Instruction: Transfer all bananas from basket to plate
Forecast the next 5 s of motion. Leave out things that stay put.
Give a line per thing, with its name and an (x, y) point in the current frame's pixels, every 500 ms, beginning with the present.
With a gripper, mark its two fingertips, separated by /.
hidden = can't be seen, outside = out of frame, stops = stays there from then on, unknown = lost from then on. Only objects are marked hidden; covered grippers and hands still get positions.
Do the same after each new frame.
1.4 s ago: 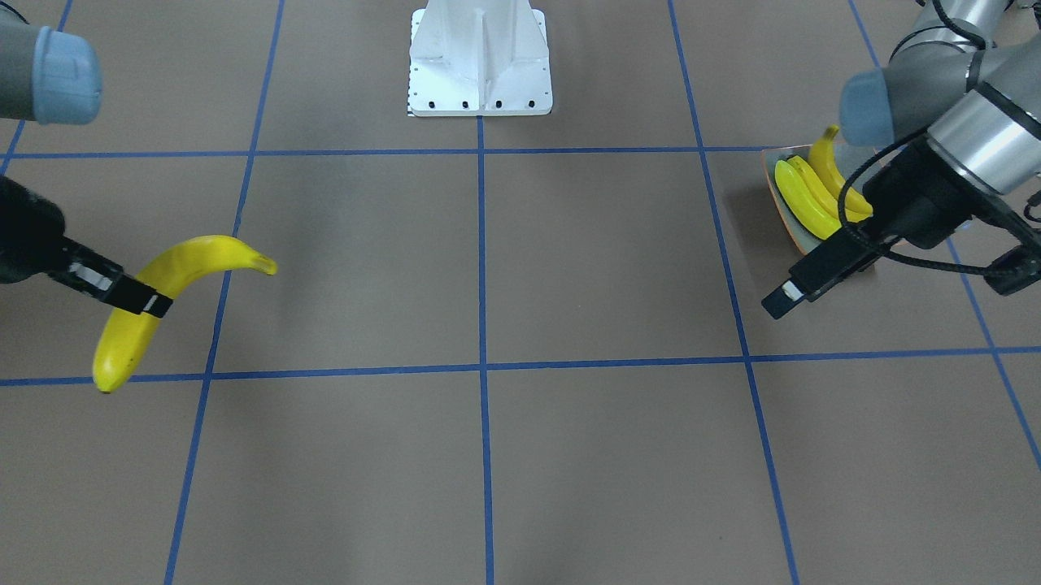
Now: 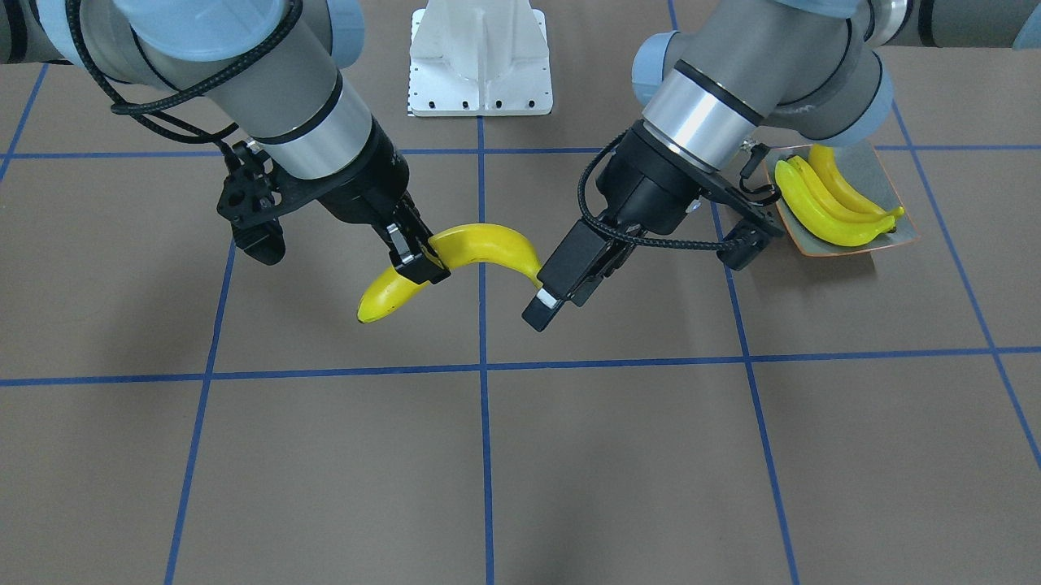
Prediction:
yellow banana: (451, 260) (444, 270) (437, 280) (437, 290) (454, 298) (469, 293) (484, 280) (498, 268) (508, 270) (519, 273) (557, 270)
robot's left gripper: (571, 302)/(533, 322) (566, 304)/(528, 325) (566, 304)/(528, 324) (579, 308)/(542, 329) (572, 303)/(538, 326) (559, 296)/(526, 319) (554, 296)/(522, 316) (546, 298)/(520, 317) (535, 305)/(520, 316) (539, 305)/(526, 315) (628, 284)/(619, 291)
robot's right gripper: (443, 279)/(430, 249) (455, 278)/(444, 247) (456, 281)/(447, 249) (416, 305)/(412, 270) (435, 314)/(437, 277) (458, 309)/(461, 273) (477, 283)/(481, 248) (478, 282)/(482, 247) (477, 283)/(481, 248) (463, 283)/(467, 227) (377, 277)/(385, 217)

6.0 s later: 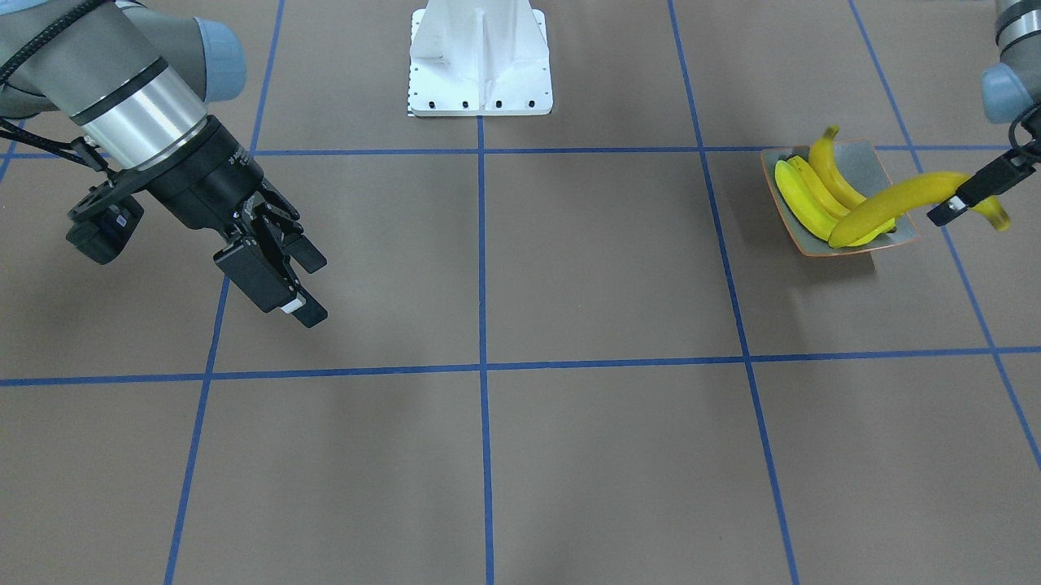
yellow banana: (911, 200) (917, 182) (915, 176) (908, 178) (897, 180) (881, 184) (865, 188) (852, 189) (844, 187) (836, 185) (834, 186)
robot's left gripper: (929, 223)/(924, 224) (945, 206)/(941, 206) (939, 199)/(935, 199) (929, 202)/(925, 202) (913, 207)/(908, 206) (894, 216)/(887, 215) (893, 205)/(887, 203) (899, 197)/(887, 191) (905, 194)/(889, 185) (944, 215)/(930, 200) outside
robot's right gripper: (318, 323)/(321, 273) (330, 321)/(330, 273) (334, 320)/(334, 272) (338, 317)/(337, 271) (297, 312)/(286, 275) (255, 319)/(235, 289) (252, 318)/(233, 289) (255, 317)/(235, 288) (254, 317)/(234, 288) (183, 327)/(150, 306) (32, 326)/outside

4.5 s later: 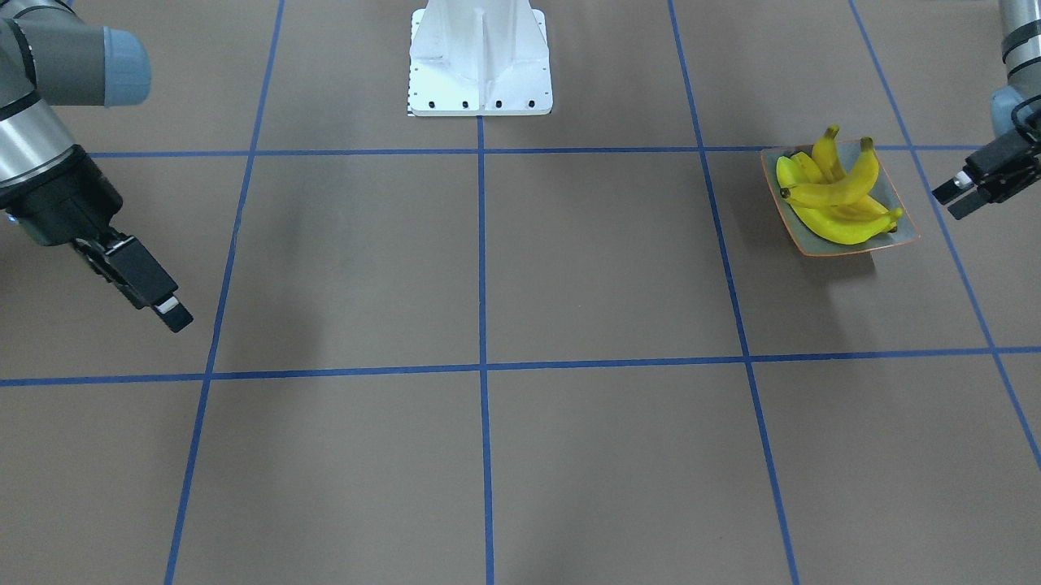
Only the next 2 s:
robot's left gripper: (946, 216)/(931, 201) outside outside outside outside
robot's right gripper: (182, 327)/(148, 307) (30, 326)/outside outside outside outside

